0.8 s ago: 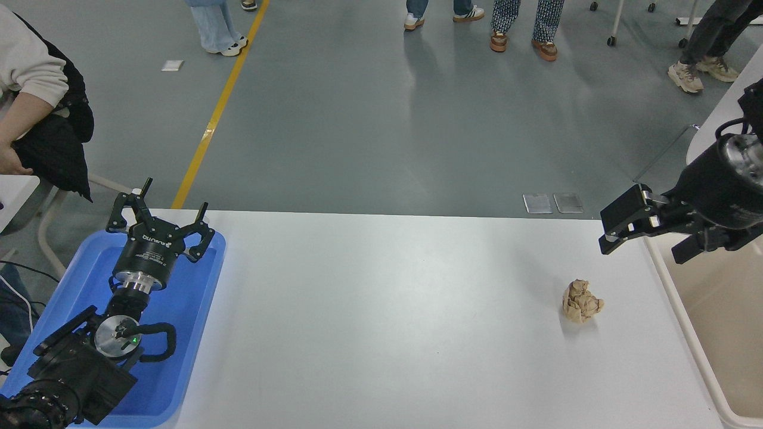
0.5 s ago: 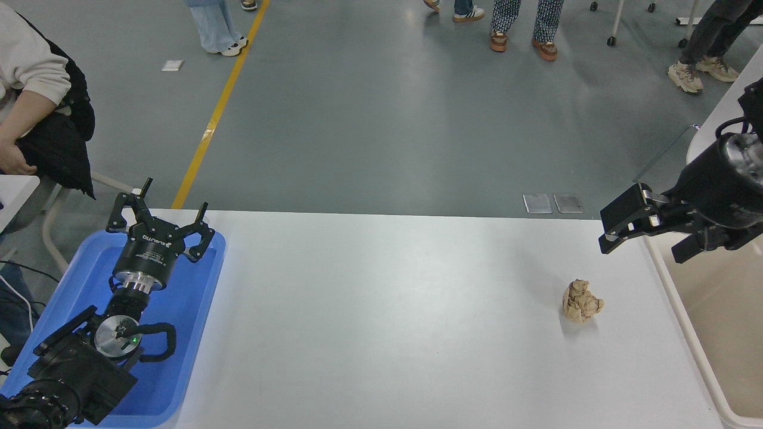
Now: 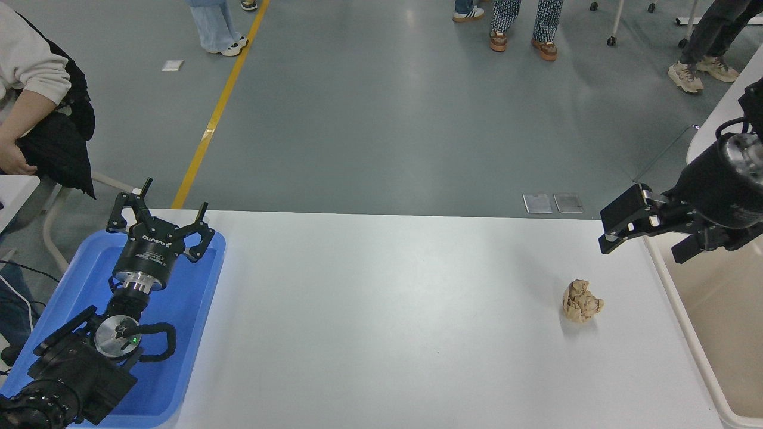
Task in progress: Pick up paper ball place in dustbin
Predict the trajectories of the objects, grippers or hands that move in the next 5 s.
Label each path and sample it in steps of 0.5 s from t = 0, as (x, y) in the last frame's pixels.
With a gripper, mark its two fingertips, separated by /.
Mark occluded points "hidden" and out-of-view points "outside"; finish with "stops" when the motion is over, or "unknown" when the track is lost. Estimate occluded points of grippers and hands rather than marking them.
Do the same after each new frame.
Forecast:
crumpled brown paper ball: (582, 303) (582, 303) (582, 303) (582, 303) (582, 303) (582, 303) (582, 303) (579, 303) (589, 292) (619, 262) (669, 206)
robot's right gripper: (606, 247)/(675, 256) (609, 246)/(677, 255) (606, 234)/(672, 246) (617, 214)/(681, 229) (622, 198)/(677, 210) (580, 238)/(627, 250) (572, 280)/(618, 293) (585, 300)/(585, 300) (584, 287)/(584, 287) (612, 267)/(612, 267) (671, 191)/(671, 191)

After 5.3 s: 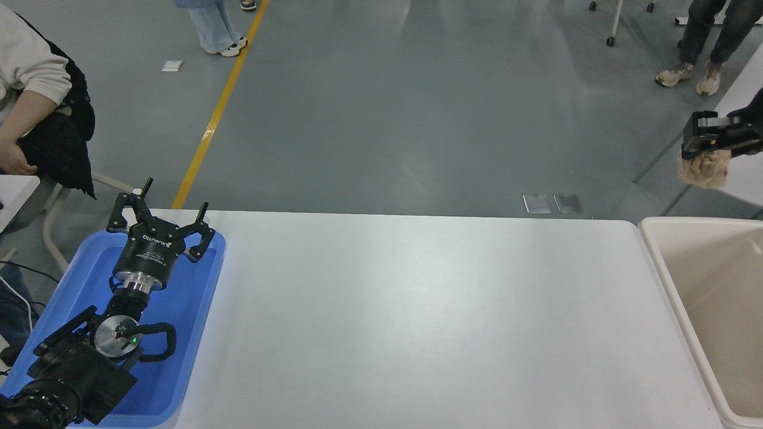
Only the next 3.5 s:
robot's right gripper: (706, 150)/(706, 150) (718, 143)/(718, 143) outside outside outside outside outside (761, 193)/outside

